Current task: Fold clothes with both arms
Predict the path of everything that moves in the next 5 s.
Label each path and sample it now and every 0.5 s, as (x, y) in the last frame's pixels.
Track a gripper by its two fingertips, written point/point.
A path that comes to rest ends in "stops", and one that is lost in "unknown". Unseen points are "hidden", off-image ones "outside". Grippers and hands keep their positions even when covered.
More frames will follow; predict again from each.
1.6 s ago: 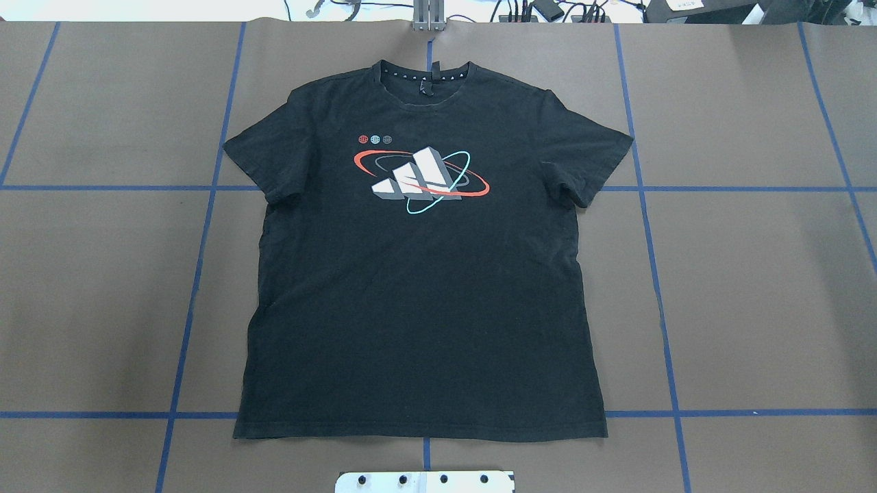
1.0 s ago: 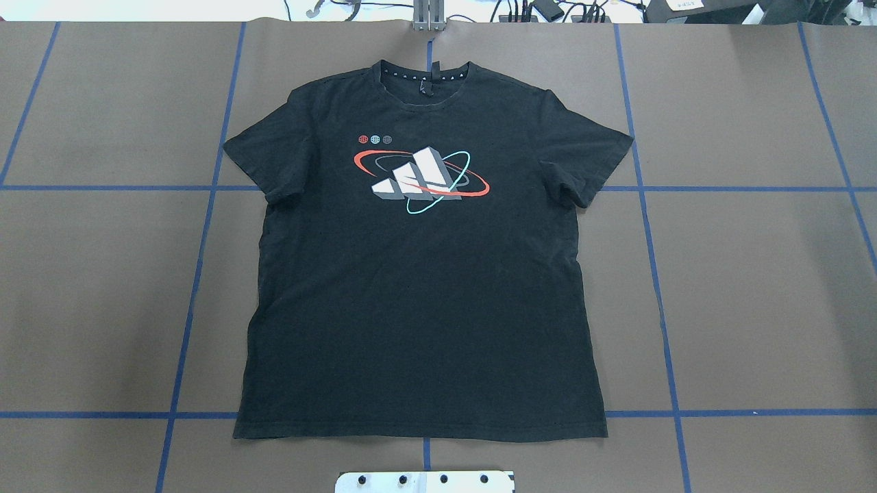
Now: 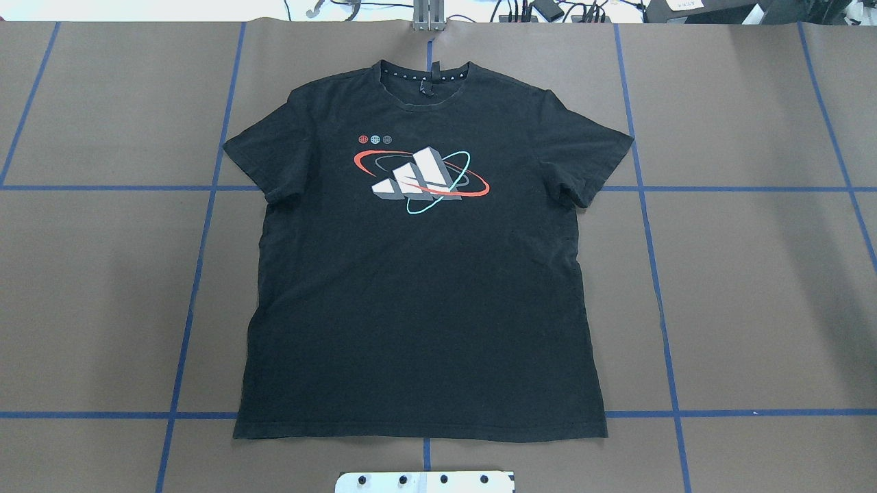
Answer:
robot's left gripper: outside outside outside outside outside/(15, 71) outside/(32, 69) outside/(35, 64) stops
robot's right gripper: outside (863, 134)/outside (787, 136)/(830, 127) (711, 116)/(751, 107) (656, 107)/(698, 98) (623, 123)/(662, 116) (606, 135)/(643, 128) (609, 143)/(645, 136) (613, 147)/(643, 141) (615, 148)/(640, 143) (622, 148)/(632, 146)

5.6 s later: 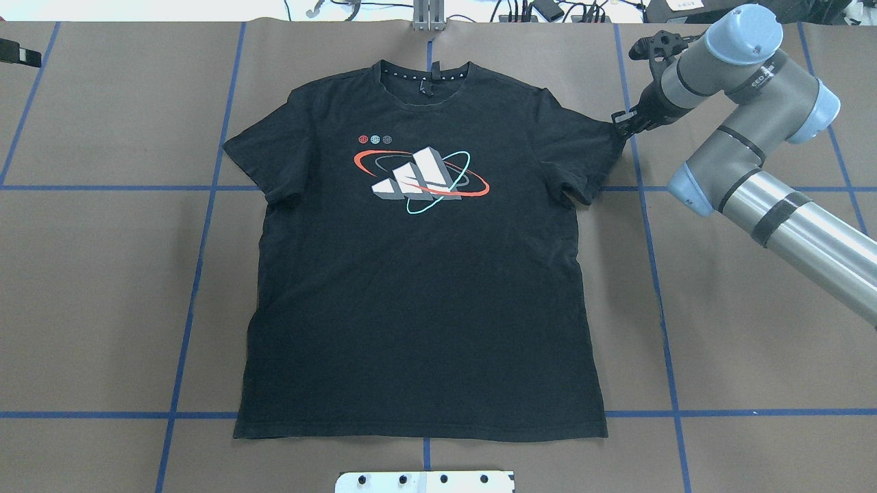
robot's left gripper: outside/(37, 62) outside/(37, 61) outside/(37, 61) outside/(36, 62) outside/(35, 63) outside/(35, 64) outside/(36, 63) (37, 65)/(80, 65) (147, 93)/(188, 89) (198, 130)/(237, 126) (215, 139)/(249, 136)
robot's right gripper: (620, 138)/(620, 138) (598, 124)/(598, 124) (549, 129)/(550, 129) (487, 132)/(487, 132) (478, 115)/(478, 115) (453, 109)/(453, 109) (443, 106)/(463, 106) (451, 68)/(497, 72) (496, 38)/(542, 48) (509, 35)/(554, 46) (509, 35)/(554, 46)

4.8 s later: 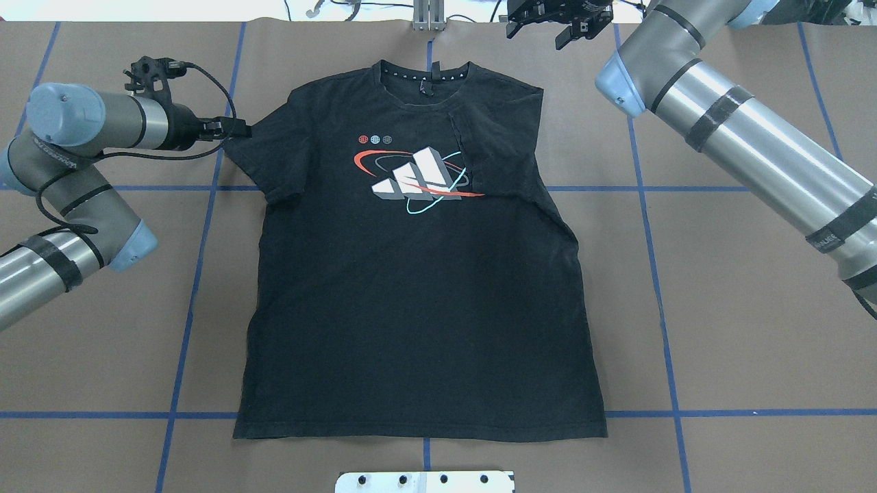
robot's left gripper: (211, 137)/(248, 134) (216, 139)/(249, 137) (219, 140)/(247, 137) (219, 141)/(245, 138) (218, 142)/(243, 140) (223, 143)/(239, 142) (225, 143)/(235, 142) (233, 139)/(233, 139) (252, 125)/(253, 125) (323, 120)/(323, 120) (371, 122)/(372, 122)

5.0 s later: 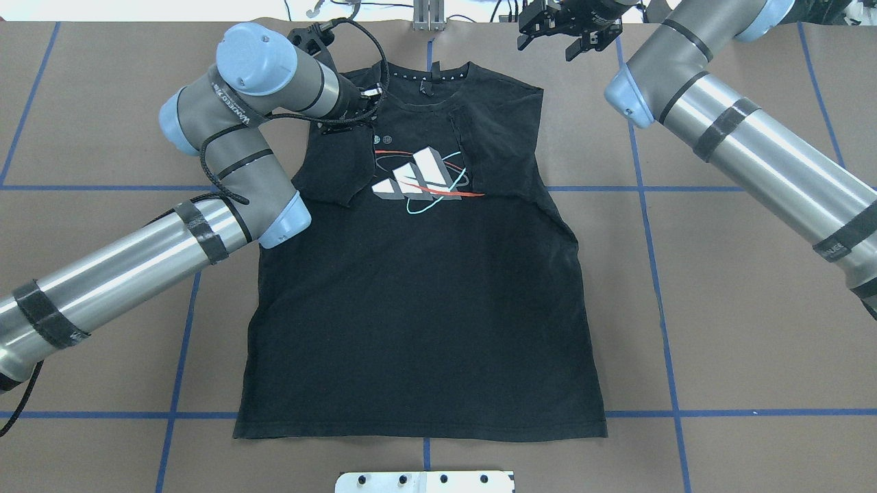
robot's left gripper: (373, 123)/(373, 123) (378, 122)/(378, 122) (370, 120)/(397, 105) (335, 136)/(377, 113) (276, 181)/(321, 158) (213, 223)/(258, 199) (199, 235)/(244, 212) stops
robot's right gripper: (520, 48)/(564, 57) (524, 50)/(568, 60) (526, 49)/(569, 59) (536, 70)/(579, 82) (583, 115)/(626, 128) (626, 194)/(669, 208) (618, 293)/(665, 303) (579, 394)/(629, 397) (576, 426)/(624, 426) (578, 425)/(619, 426) (580, 428)/(612, 429)

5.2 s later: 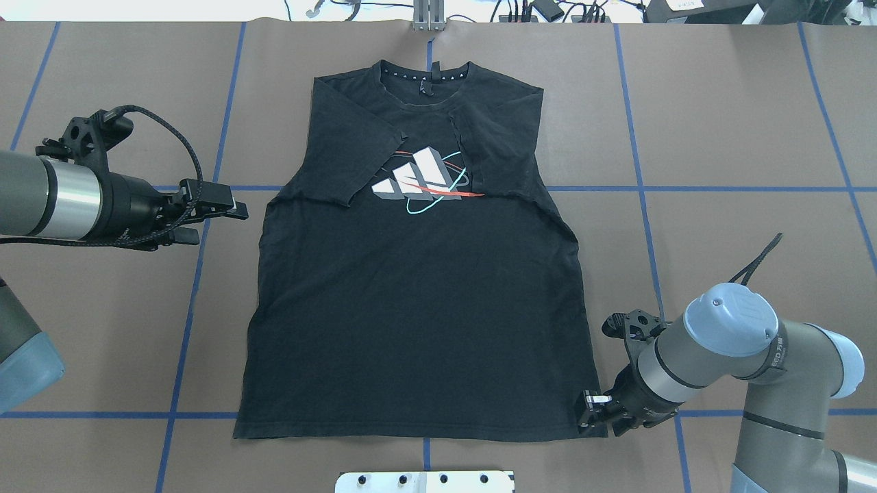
robot's left gripper: (200, 236)/(245, 213) (200, 236)/(245, 213) (199, 236)/(244, 213) (198, 237)/(243, 214) (200, 267)/(246, 246) (206, 349)/(255, 335) (212, 407)/(263, 392) (221, 426)/(265, 412) (225, 429)/(267, 416) (229, 432)/(268, 421) (232, 437)/(268, 426)
robot's right gripper: (581, 429)/(613, 430) (583, 431)/(615, 433) (587, 434)/(609, 435) (594, 433)/(595, 433) (585, 425)/(586, 425) (575, 412)/(577, 412) (573, 404)/(574, 405) (573, 402)/(574, 402) (574, 400)/(576, 400) stops

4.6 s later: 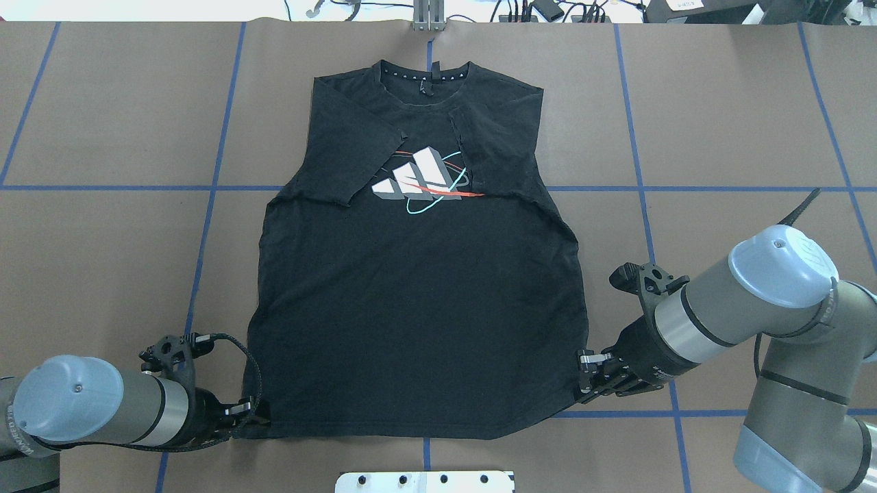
black printed T-shirt: (421, 264) (421, 264) (421, 264) (421, 263) (421, 263) (421, 279) (436, 321) (442, 337) (442, 310) (441, 275) (440, 254)
robot's left gripper: (230, 433)/(268, 422) (232, 438)/(268, 427) (236, 439)/(266, 430) (247, 436)/(258, 433) (255, 433)/(257, 432) (234, 445)/(235, 445) (215, 477)/(216, 476) outside (244, 436)/(246, 435) (253, 311)/(255, 310) (260, 222)/(261, 221)
robot's right gripper: (576, 396)/(578, 397) (577, 394)/(579, 395) (577, 394)/(579, 394) (580, 391)/(581, 391) (586, 391)/(588, 391) (605, 422)/(607, 423) (665, 477)/(667, 477) outside (680, 417)/(681, 417) (655, 316)/(656, 316) (638, 250)/(639, 251)

